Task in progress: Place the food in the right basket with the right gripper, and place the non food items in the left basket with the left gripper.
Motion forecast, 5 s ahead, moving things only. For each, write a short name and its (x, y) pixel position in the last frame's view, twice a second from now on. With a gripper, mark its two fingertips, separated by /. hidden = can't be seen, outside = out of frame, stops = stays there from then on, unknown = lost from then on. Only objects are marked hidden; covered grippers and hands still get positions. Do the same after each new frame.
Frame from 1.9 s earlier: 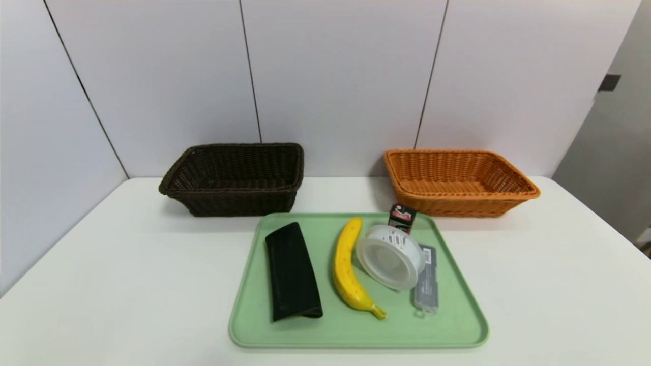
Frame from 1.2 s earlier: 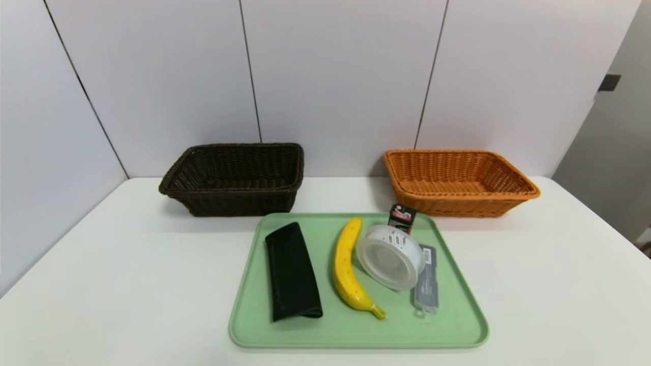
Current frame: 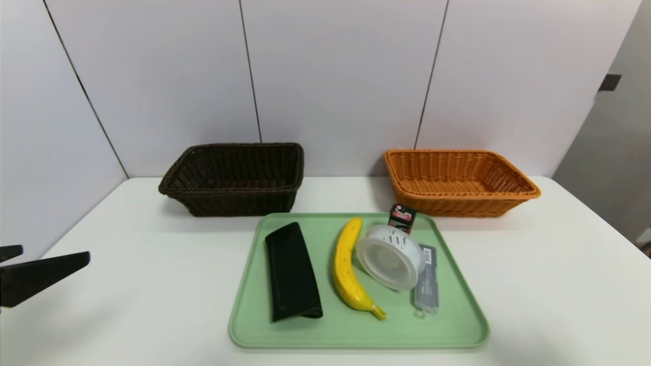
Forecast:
black glasses case: (292, 271) (292, 271) (292, 271) (292, 271) (292, 271) (290, 272) (288, 273) (286, 273) (280, 263) (261, 232) (234, 189)
robot's left gripper: (27, 249)/(91, 251) (120, 221)/(172, 223) (209, 229)/(266, 224) (263, 245)/(322, 243) (264, 256)/(318, 259) (260, 260)/(311, 262) (262, 264)/(311, 266) (276, 265)/(300, 266) (272, 251)/(293, 252) (256, 222)/(277, 223) (215, 150)/(233, 154)
robot's right gripper: outside (570, 221)/(626, 206) (506, 227)/(553, 205) (479, 227)/(525, 207) (475, 236)/(520, 218) (475, 242)/(520, 224) (475, 244)/(520, 225) (477, 242)/(523, 223) stops

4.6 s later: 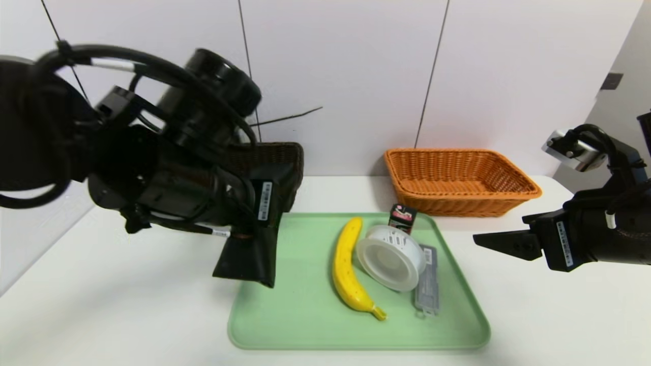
black glasses case: (257, 226) (228, 179) (199, 133) (215, 143) (222, 155) (226, 161) (231, 176) stops
robot's left gripper: (249, 209)/(271, 210) (208, 140)/(224, 146) (203, 123)/(213, 135) (220, 135)/(227, 147) (227, 146)/(233, 157) (230, 151)/(235, 163) (227, 145)/(240, 168) (207, 128)/(238, 144) (157, 168)/(205, 170) (94, 264)/(157, 264) (78, 272)/(141, 281)
robot's right gripper: (480, 240)/(525, 221) (481, 240)/(527, 220) (486, 238)/(532, 218) (495, 248)/(541, 226) (496, 253)/(541, 230) (496, 253)/(541, 231) (495, 253)/(541, 231) (497, 235)/(544, 214) (490, 212)/(533, 187) (428, 228)/(469, 192) (371, 239)/(419, 204)

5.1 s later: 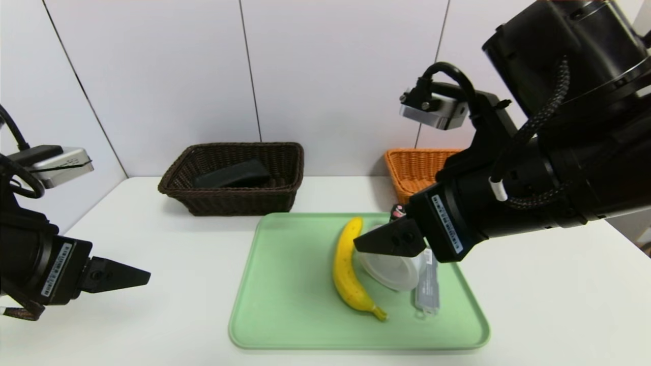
yellow banana: (350, 271) (350, 271) (350, 271) (350, 271) (350, 271) (350, 271) (350, 271) (349, 272) (335, 273) (331, 266) (328, 256)
robot's left gripper: (89, 261)/(147, 273) (132, 211)/(179, 227) (136, 207)/(183, 224) (136, 208)/(183, 225) (136, 209)/(182, 226) (136, 212)/(182, 229) (137, 213)/(183, 230) (138, 214)/(184, 231) (139, 215)/(184, 232) (138, 214)/(184, 231) (134, 212)/(180, 229)
robot's right gripper: (360, 247)/(410, 212) (317, 290)/(377, 248) (305, 302)/(363, 263) (303, 291)/(362, 268) (310, 280)/(368, 266) (310, 278)/(365, 266) (306, 279)/(359, 267) (304, 281)/(356, 270) (318, 279)/(341, 274) (319, 277)/(334, 274) (309, 269)/(325, 264)

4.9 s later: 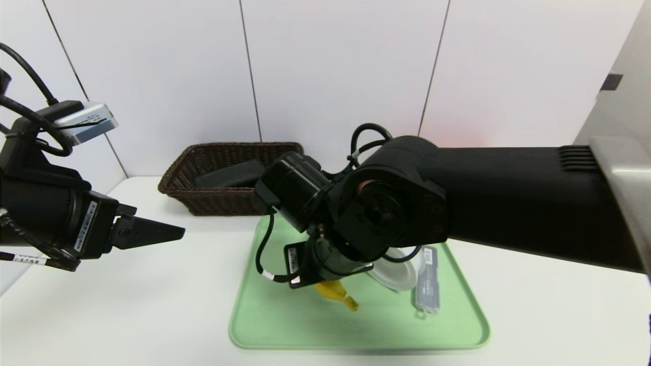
yellow banana: (329, 260) (340, 214) (396, 154) (449, 133) (468, 134) (467, 143) (455, 152) (449, 159) (442, 173) (439, 184) (441, 184)
robot's left gripper: (134, 212)/(180, 229) (131, 210)/(178, 228) (130, 210)/(177, 227) (130, 211)/(177, 228) (128, 211)/(175, 229) (127, 215)/(173, 233) (127, 219)/(174, 238) (127, 223)/(174, 242) (127, 224)/(174, 243) (125, 225)/(172, 245) (121, 224)/(168, 244)
robot's right gripper: (310, 271)/(327, 267) (310, 220)/(329, 217) (377, 154)/(394, 155) (437, 152)/(451, 146) (480, 155)/(487, 144) (489, 165)/(491, 152) (484, 166)/(483, 154) (473, 173)/(472, 162) (470, 180)/(468, 168) (470, 188)/(466, 161) (479, 174)/(482, 136)

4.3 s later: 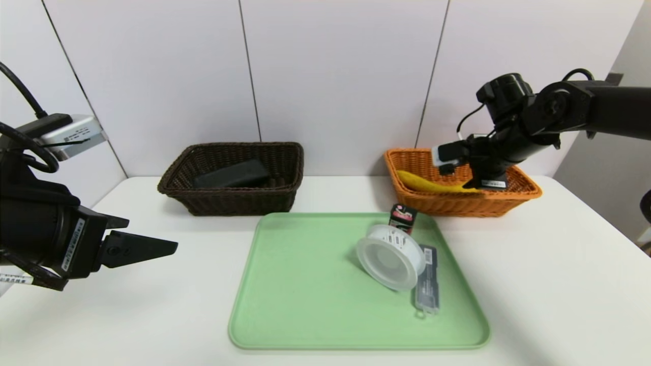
robot's left gripper: (127, 224)/(173, 243) (123, 225)/(170, 244) (122, 215)/(170, 234) (161, 177)/(206, 195) (265, 125)/(309, 146) (351, 138)/(390, 182) (376, 170)/(400, 225) (388, 206)/(396, 267) (392, 215)/(396, 275) (394, 218)/(398, 276) (392, 223)/(396, 279)
robot's right gripper: (469, 185)/(466, 166) (475, 183)/(472, 150) (483, 167)/(499, 129) (483, 166)/(527, 149) (501, 179)/(555, 172) (526, 190)/(582, 188) (542, 203)/(598, 205) (542, 216)/(595, 221) (540, 226)/(593, 230) (535, 228)/(587, 232) (534, 234)/(586, 238)

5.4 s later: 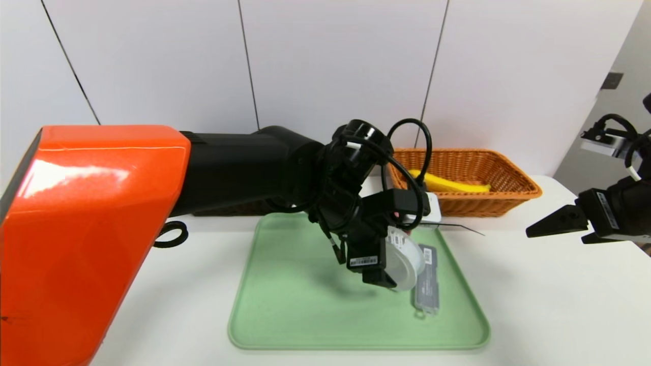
white round plastic container: (391, 257) (391, 257) (393, 254) (395, 251) (394, 238) (347, 174) (278, 139) (266, 146) (262, 160) (267, 176) (266, 178)
robot's left gripper: (392, 226)/(396, 281) (393, 227)/(396, 283) (393, 237)/(395, 274) (393, 246)/(394, 264) (393, 225)/(396, 243) (346, 167)/(353, 180) (270, 128)/(280, 136) (248, 142)/(258, 148) (256, 154)/(265, 160) (254, 155)/(270, 165) (248, 137)/(273, 151)

